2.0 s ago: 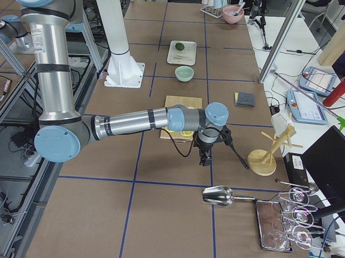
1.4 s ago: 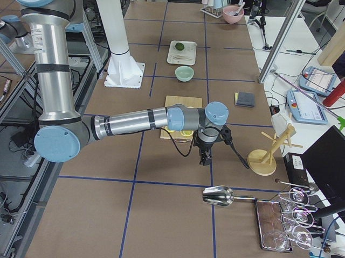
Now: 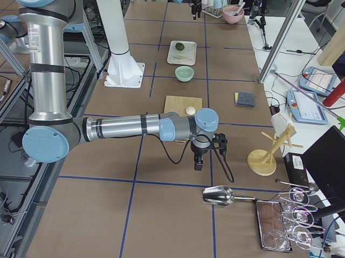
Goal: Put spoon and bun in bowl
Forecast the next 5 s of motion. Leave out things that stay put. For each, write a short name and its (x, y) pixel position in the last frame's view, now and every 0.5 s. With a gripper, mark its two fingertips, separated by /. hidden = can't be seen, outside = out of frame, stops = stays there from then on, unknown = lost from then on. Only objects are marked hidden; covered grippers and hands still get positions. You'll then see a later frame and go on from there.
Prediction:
white spoon: (182, 58) (182, 58) (182, 58) (182, 58) (182, 58) (184, 58) (188, 58) (192, 59) (192, 64) (191, 69) (190, 73)
robot's left gripper: (198, 17)/(194, 19) (196, 37)/(193, 40) (190, 50)/(187, 55) (186, 55)/(184, 60) (186, 57)/(184, 61) (185, 58)/(185, 59) (189, 58)/(188, 59) (196, 61)/(196, 62) (195, 66)/(195, 67) (193, 67)/(192, 69) (199, 58)/(197, 62)
robot's right gripper: (196, 151)/(196, 168) (195, 152)/(196, 169) (195, 153)/(195, 170) (195, 155)/(195, 172) (195, 155)/(195, 172) (195, 153)/(195, 170) (195, 149)/(196, 167) (194, 150)/(195, 167) (194, 151)/(194, 168) (193, 150)/(194, 168) (196, 139)/(198, 155)

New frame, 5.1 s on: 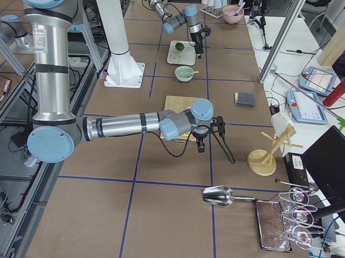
round white bun: (190, 110) (190, 110) (190, 110) (190, 110) (190, 110) (191, 107) (193, 102) (190, 93) (186, 81) (182, 71) hidden
robot's left gripper: (202, 53)/(200, 58) (207, 42)/(204, 47) (207, 42)/(204, 47) (207, 42)/(204, 47) (207, 42)/(204, 47) (207, 42)/(204, 47) (206, 40)/(203, 45) (203, 35)/(200, 40) stops
robot's right gripper: (198, 130)/(200, 147) (197, 107)/(197, 120) (193, 100)/(193, 112) (191, 104)/(191, 114) (190, 107)/(190, 117) (191, 109)/(191, 115) (192, 104)/(192, 107) (194, 84)/(193, 88) (185, 67)/(184, 71) (185, 64)/(183, 71) (191, 69)/(188, 79)

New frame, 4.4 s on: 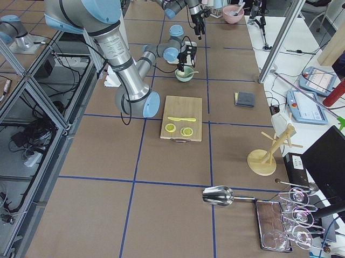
robot's left gripper: (203, 35)/(200, 40) (202, 34)/(199, 39) (206, 17)/(200, 22) outside/(199, 3) outside outside/(196, 1) outside/(197, 1) outside stops
robot's right gripper: (185, 65)/(183, 71) (189, 67)/(187, 77) (196, 92)/(195, 103) (195, 124)/(197, 139) (193, 143)/(198, 160) (192, 143)/(197, 160) (192, 139)/(196, 155) (193, 138)/(197, 154) (196, 135)/(201, 151) (195, 140)/(199, 157) (192, 149)/(196, 167)

